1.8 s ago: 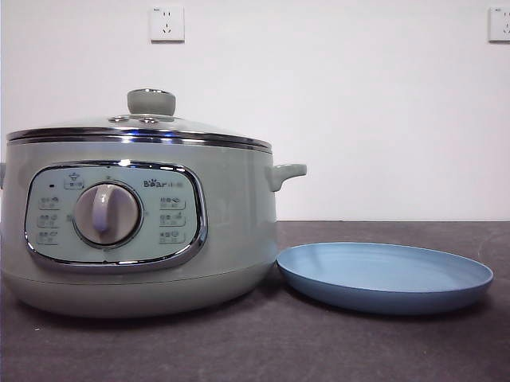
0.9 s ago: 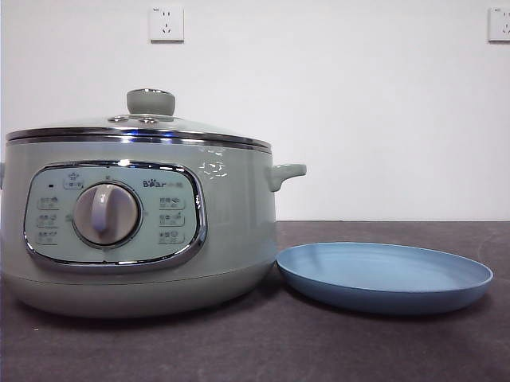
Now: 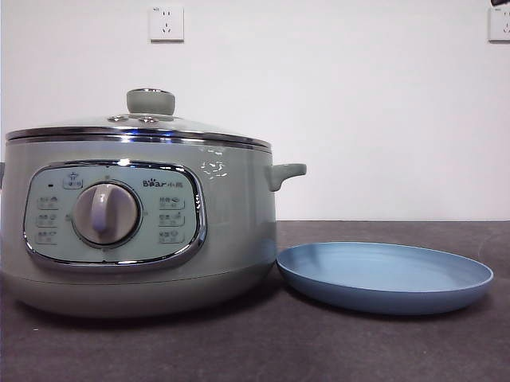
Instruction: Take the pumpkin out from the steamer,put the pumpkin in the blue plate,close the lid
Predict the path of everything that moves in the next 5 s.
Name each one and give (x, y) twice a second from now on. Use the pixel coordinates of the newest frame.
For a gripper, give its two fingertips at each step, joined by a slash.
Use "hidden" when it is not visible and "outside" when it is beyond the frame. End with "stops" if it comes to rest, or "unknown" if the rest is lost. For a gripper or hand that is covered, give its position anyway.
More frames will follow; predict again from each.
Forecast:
glass steamer lid: (139, 123) (139, 123) (139, 123) (139, 123) (139, 123) (117, 75) (92, 24) hidden hidden hidden hidden
left gripper: outside (29, 12)/(32, 9) (101, 67)/(142, 49) (126, 106)/(182, 94) (133, 112)/(179, 110) (109, 60)/(148, 59) (80, 6)/(116, 6) outside outside outside outside
right gripper: (492, 1)/(494, 5) (491, 21)/(493, 26) (488, 21)/(490, 26) (487, 21)/(489, 25) (487, 21)/(489, 25) (449, 23)/(452, 27) (368, 33)/(371, 37) (216, 84)/(242, 85) (109, 175)/(185, 172) (163, 144)/(247, 138) (332, 35)/(421, 6)

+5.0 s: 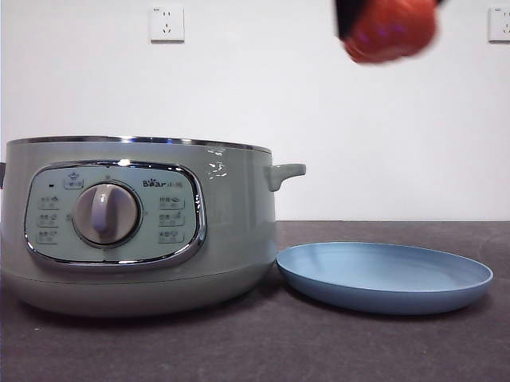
glass steamer lid: hidden hidden hidden (88, 4) (119, 57) (135, 102) (140, 120) stops
orange pumpkin: (390, 28) (433, 209) (390, 254) stops
left gripper: outside outside outside outside (119, 47)/(163, 45) (131, 82)/(173, 80) (139, 105)/(180, 104) (139, 107)/(180, 107) (138, 107)/(180, 107) (125, 61)/(172, 51) (71, 31)/(96, 20)
right gripper: (341, 38)/(430, 6) (379, 225)/(464, 198) (342, 265)/(425, 246) (345, 254)/(424, 247) (358, 91)/(430, 108) (368, 24)/(438, 51) (371, 17)/(441, 45) (371, 17)/(441, 45) (371, 17)/(441, 45) (375, 21)/(445, 49) (431, 20)/(465, 35)

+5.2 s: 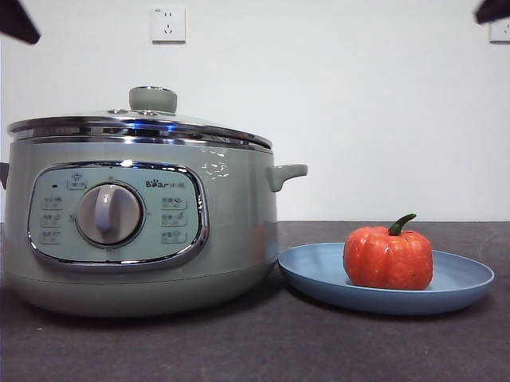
left gripper: (35, 41)/(38, 37) (27, 27)/(32, 21) outside outside outside outside outside outside outside outside outside
right gripper: (476, 16)/(479, 22) (502, 33)/(504, 37) outside outside outside outside outside outside outside outside outside

